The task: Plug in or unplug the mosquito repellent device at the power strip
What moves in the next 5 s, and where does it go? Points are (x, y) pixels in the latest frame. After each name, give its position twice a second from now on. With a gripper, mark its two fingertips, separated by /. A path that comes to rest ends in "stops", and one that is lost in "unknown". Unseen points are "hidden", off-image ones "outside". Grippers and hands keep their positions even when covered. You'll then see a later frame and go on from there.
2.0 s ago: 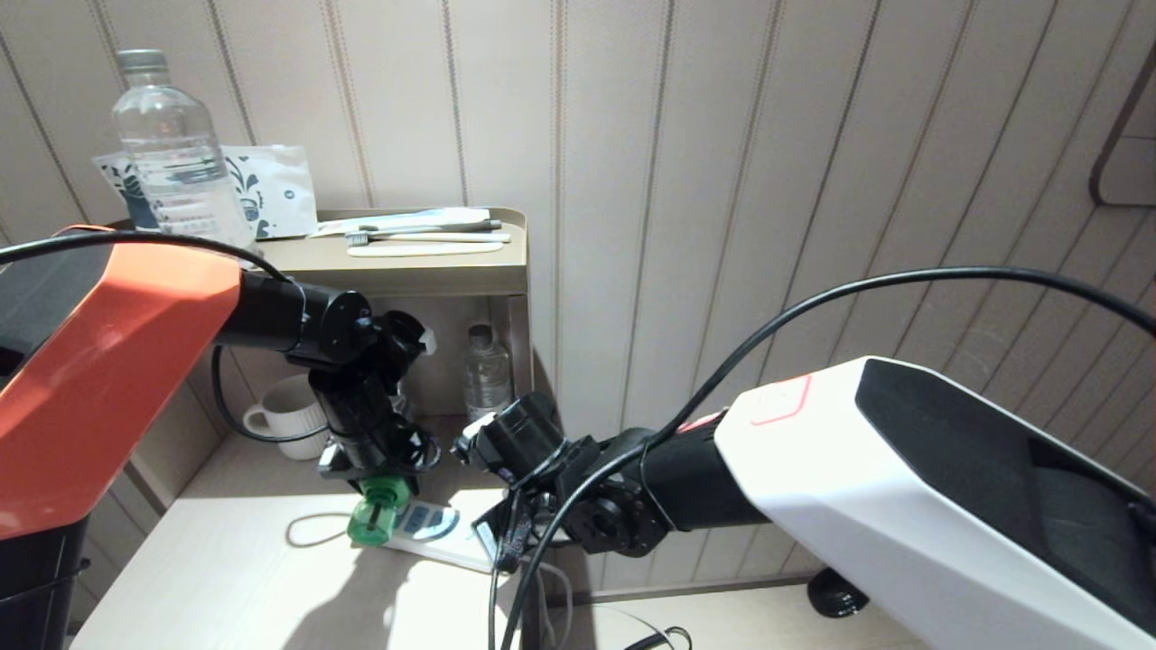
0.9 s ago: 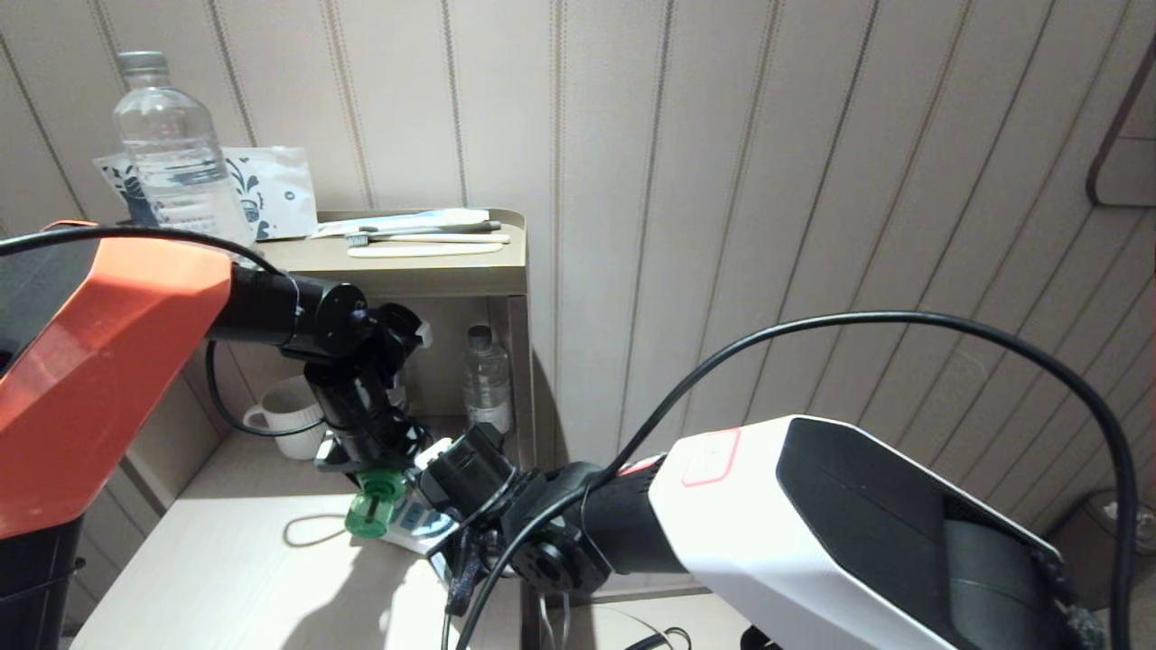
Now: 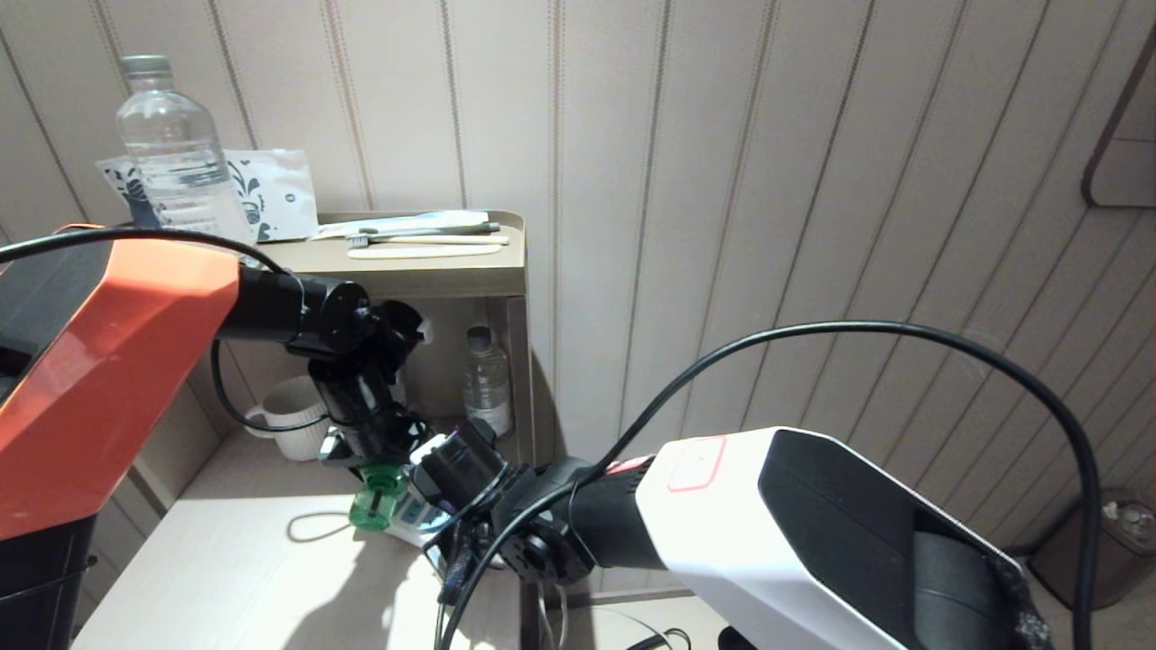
green and white mosquito repellent device: (381, 484) (379, 479) (381, 476) (379, 478) (375, 482) (367, 489) (343, 506) (316, 532) (298, 560) (285, 585) (275, 602)
robot's left gripper: (383, 471)/(426, 467) (381, 465)/(424, 461) (382, 467)/(425, 466) (387, 460)/(432, 460) (373, 463)/(419, 462) (370, 465)/(416, 463) (344, 480)/(392, 476) (312, 506)/(363, 500) (299, 530)/(351, 523) (293, 553)/(345, 544) (286, 580)/(338, 571)
robot's right gripper: (480, 591)/(482, 589) (476, 586)/(478, 584) (475, 588)/(477, 586) (477, 590)/(479, 588) (470, 562)/(472, 560) (467, 522)/(469, 520) (501, 513)/(503, 511) (636, 524)/(638, 521) (808, 546)/(811, 543) (1086, 542)/(1091, 541) outside

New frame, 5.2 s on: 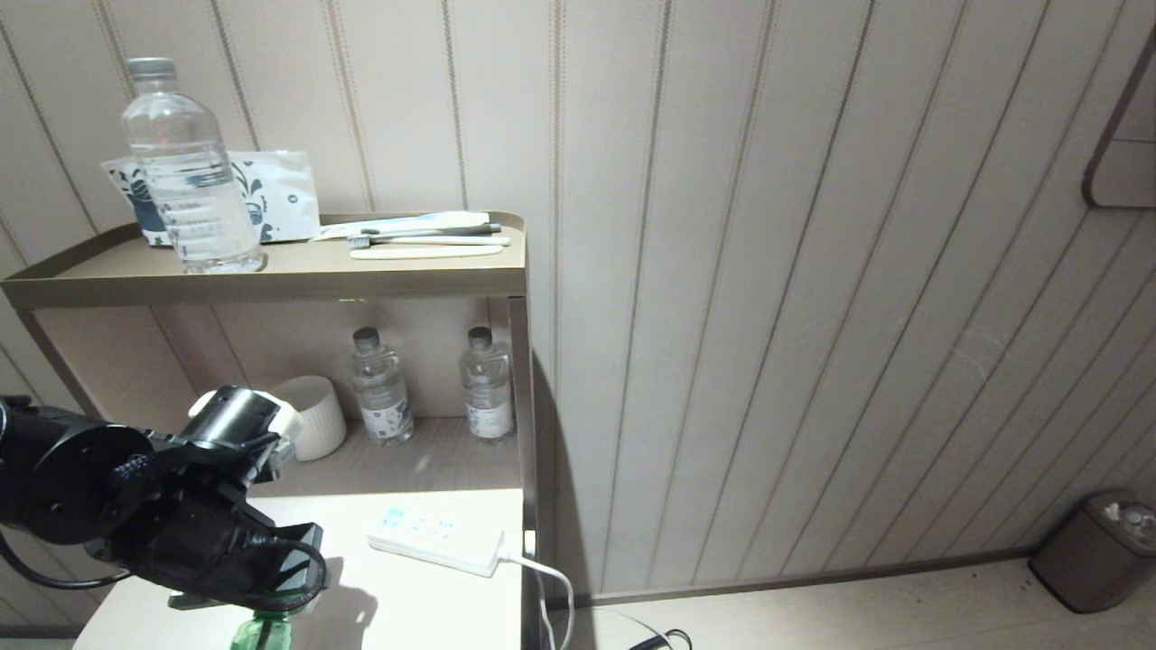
green and white mosquito repellent device: (273, 607) (274, 598) (289, 579) (281, 578) (269, 556) (271, 514) (274, 511) (273, 518) (271, 529) (269, 539) (266, 548)
robot's left gripper: (283, 579)/(336, 570) (287, 562)/(338, 552) (301, 547)/(350, 538) (293, 549)/(342, 542) (282, 512)/(330, 509) (274, 469)/(321, 468) (275, 468)/(322, 469) (263, 457)/(310, 455) (266, 499)/(312, 497) stops

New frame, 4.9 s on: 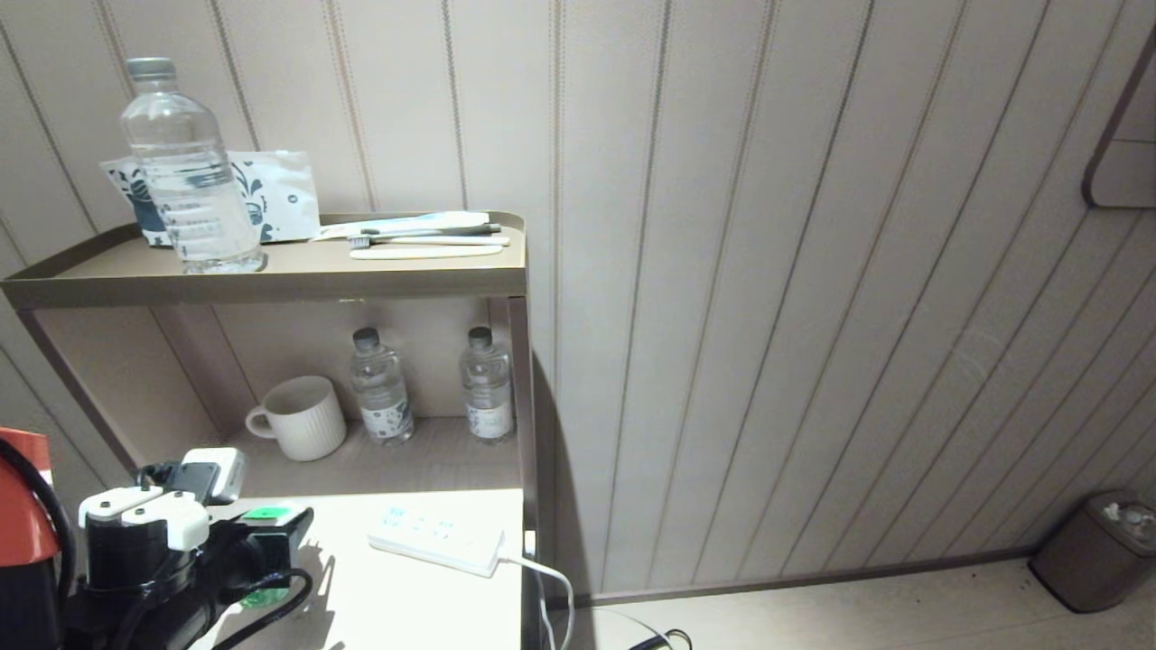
green and white mosquito repellent device: (267, 551) (263, 541) (261, 538) (257, 538) (257, 538) (255, 536) (253, 534) (244, 519) (246, 523) (238, 515) (227, 492)
white power strip: (433, 538) (433, 538) (433, 538) (433, 538) (433, 538) (431, 528) (428, 516) (428, 515) (428, 514) (426, 508) (423, 495)
robot's left gripper: (266, 507)/(314, 504) (260, 498)/(309, 496) (258, 497)/(307, 494) (255, 496)/(304, 493) (255, 497)/(304, 493) (255, 497)/(304, 493) (250, 491)/(300, 487) (239, 477)/(289, 472) (243, 483)/(292, 478) (238, 479)/(288, 473) (229, 453)/(280, 447)

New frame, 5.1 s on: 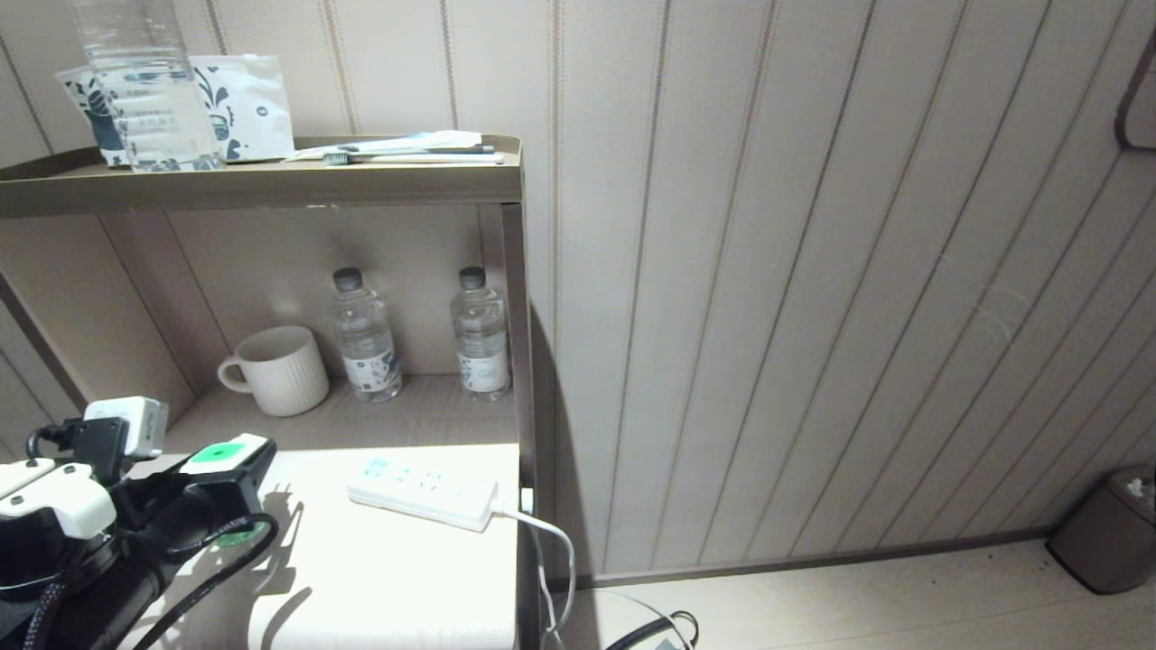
robot's left gripper: (221, 443)/(273, 437) (212, 443)/(266, 435) (202, 434)/(254, 423) (208, 441)/(257, 428) (208, 447)/(258, 434) (206, 448)/(259, 434) (187, 453)/(267, 432) (172, 441)/(267, 420) (137, 414)/(198, 402) (54, 449)/(57, 448) (15, 609)/(19, 609)

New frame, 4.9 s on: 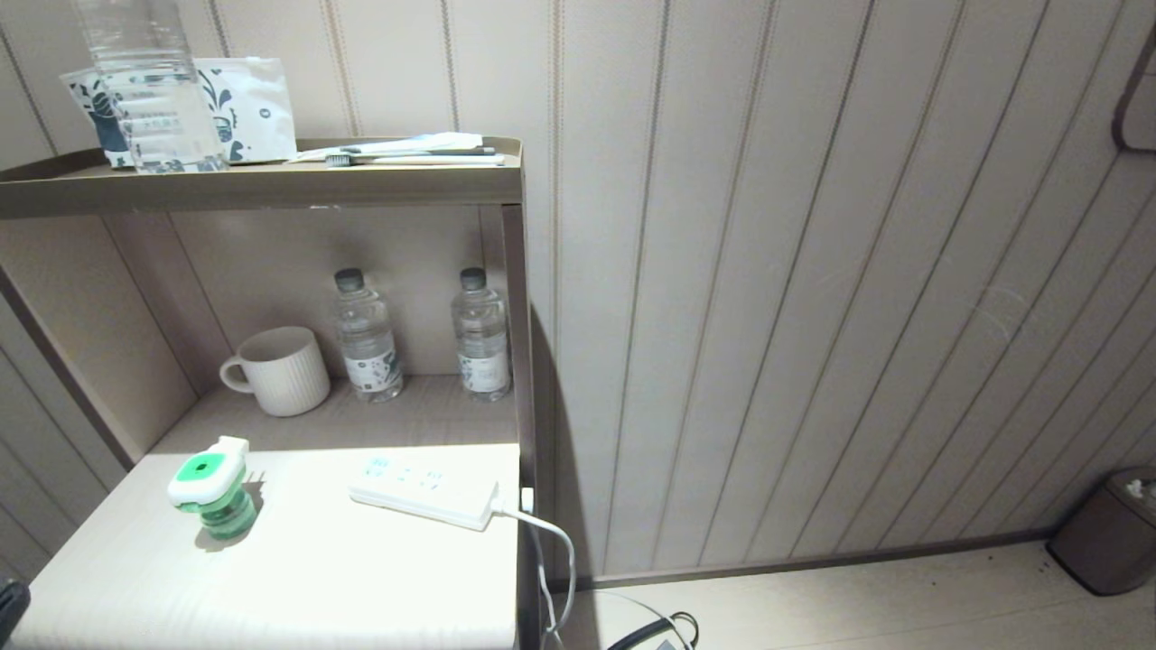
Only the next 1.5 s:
robot's left gripper: (12, 583)/(15, 583) outside outside outside

